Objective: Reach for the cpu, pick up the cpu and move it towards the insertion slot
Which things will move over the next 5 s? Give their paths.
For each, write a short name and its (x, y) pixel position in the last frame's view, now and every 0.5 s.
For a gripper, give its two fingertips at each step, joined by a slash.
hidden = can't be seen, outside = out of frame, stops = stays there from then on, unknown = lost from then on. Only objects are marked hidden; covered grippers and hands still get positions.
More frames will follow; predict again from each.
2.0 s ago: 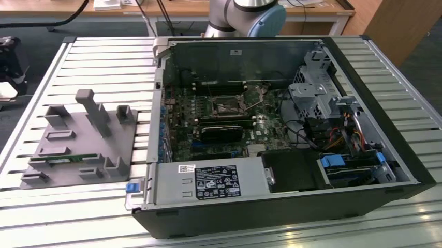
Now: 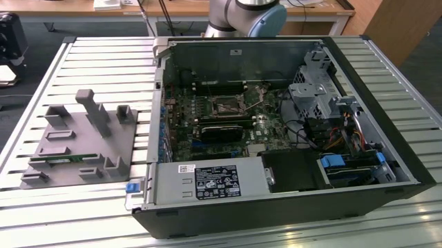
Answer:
square silver CPU: (3, 75) (6, 75) (10, 75) (14, 75) (18, 75) (24, 74) (30, 74) (39, 73) (48, 72) (60, 71) (72, 70)
gripper: (22, 76)/outside (25, 75)/outside (30, 75)/(1, 77) (34, 75)/(4, 76) (38, 75)/(9, 76) (43, 75)/(14, 76) (50, 75)/(21, 76) (57, 74)/(28, 76) (65, 74)/(37, 75) (80, 73)/(52, 74) (88, 70)/(61, 71)

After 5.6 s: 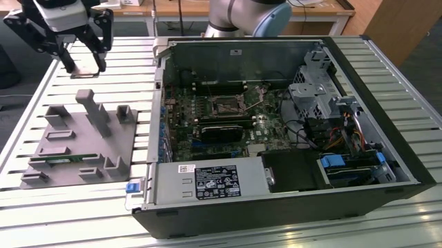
square silver CPU: (86, 68) (97, 68) (109, 67) (120, 67) (132, 66) (140, 64) (148, 62) (155, 60) (162, 59) (169, 57) (176, 56)
gripper: (101, 69)/(75, 70) (114, 69)/(87, 70) (126, 68)/(100, 69) (136, 68)/(110, 69) (146, 67)/(121, 68) (156, 66)/(131, 67) (164, 63)/(139, 64) (169, 61)/(144, 62) (175, 59)/(151, 60) (182, 58)/(158, 59) (188, 57)/(165, 58)

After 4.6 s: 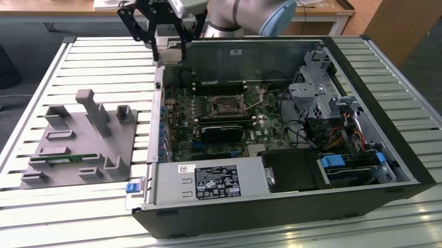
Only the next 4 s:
square silver CPU: (170, 56) (177, 55) (185, 54) (194, 54) (201, 53) (207, 52) (212, 51) (217, 49) (222, 48)
gripper: (183, 58)/(159, 59) (190, 57)/(166, 57) (197, 56)/(174, 56) (206, 55)/(183, 56) (213, 54)/(191, 55) (218, 54)/(196, 54) (224, 53)/(202, 53) (229, 51)/(207, 52) (233, 49)/(212, 50)

